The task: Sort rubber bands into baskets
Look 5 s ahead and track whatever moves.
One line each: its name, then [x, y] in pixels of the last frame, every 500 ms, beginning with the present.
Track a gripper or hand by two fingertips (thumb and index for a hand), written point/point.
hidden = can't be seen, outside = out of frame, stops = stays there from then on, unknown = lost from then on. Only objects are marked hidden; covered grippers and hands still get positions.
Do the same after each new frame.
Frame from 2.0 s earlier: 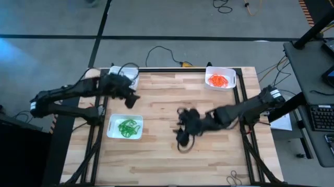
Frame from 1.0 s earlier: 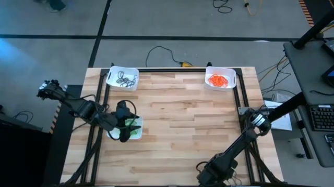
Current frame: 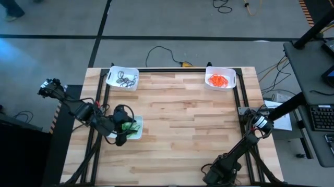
black rubber band: [234, 179] [232, 180] hidden hidden [161, 85] [164, 103] [166, 105] [170, 106] [170, 106] [171, 106] [166, 101]
robot's left gripper: [136, 122]/[137, 131] [133, 119]/[134, 128] [125, 110]/[126, 119] [125, 108]/[128, 115] [136, 91]/[140, 96] [149, 96]/[152, 102] [161, 100]/[162, 106] [167, 104]/[168, 110] [171, 106]/[171, 112] [168, 107]/[168, 107] [166, 105]/[166, 105]
robot's right gripper: [233, 186]/[234, 185] outside [190, 162]/[190, 162] [161, 114]/[161, 114] [157, 86]/[157, 86] [165, 100]/[165, 100] [170, 107]/[170, 107] [174, 111]/[174, 111] [174, 110]/[174, 110] [173, 109]/[173, 109] [173, 109]/[174, 106]

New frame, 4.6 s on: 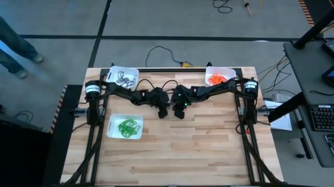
black rubber band: [171, 106] [165, 100] [160, 93] hidden [126, 82] stops
robot's left gripper: [167, 107]/[167, 107] [165, 105]/[165, 105] [160, 95]/[160, 95] [142, 81]/[142, 81] [121, 67]/[121, 67] [119, 77]/[120, 77] [131, 84]/[135, 87] [140, 94]/[142, 99] [141, 111]/[141, 116] [123, 94]/[124, 97] [119, 91]/[120, 94]
robot's right gripper: [173, 110]/[173, 109] [173, 109]/[174, 105] [173, 106]/[174, 101] [172, 105]/[173, 100] [172, 105]/[173, 101] [171, 110]/[172, 107] [170, 104]/[171, 100] [176, 114]/[174, 108] [176, 115]/[175, 109] [188, 109]/[186, 104] [199, 108]/[197, 103]

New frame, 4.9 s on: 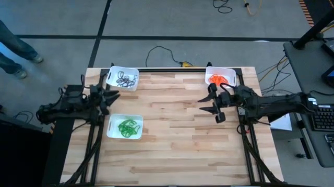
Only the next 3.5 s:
human hand: outside outside outside outside outside outside [11, 16]/[8, 19] [31, 15]/[28, 18]
robot's left gripper: [120, 92]/[121, 95] [123, 98]/[123, 102] [132, 106]/[132, 110] [132, 115]/[131, 119] stops
robot's right gripper: [198, 108]/[197, 102] [200, 109]/[199, 104] [204, 111]/[203, 106] [208, 112]/[206, 107] [209, 111]/[209, 107] stops

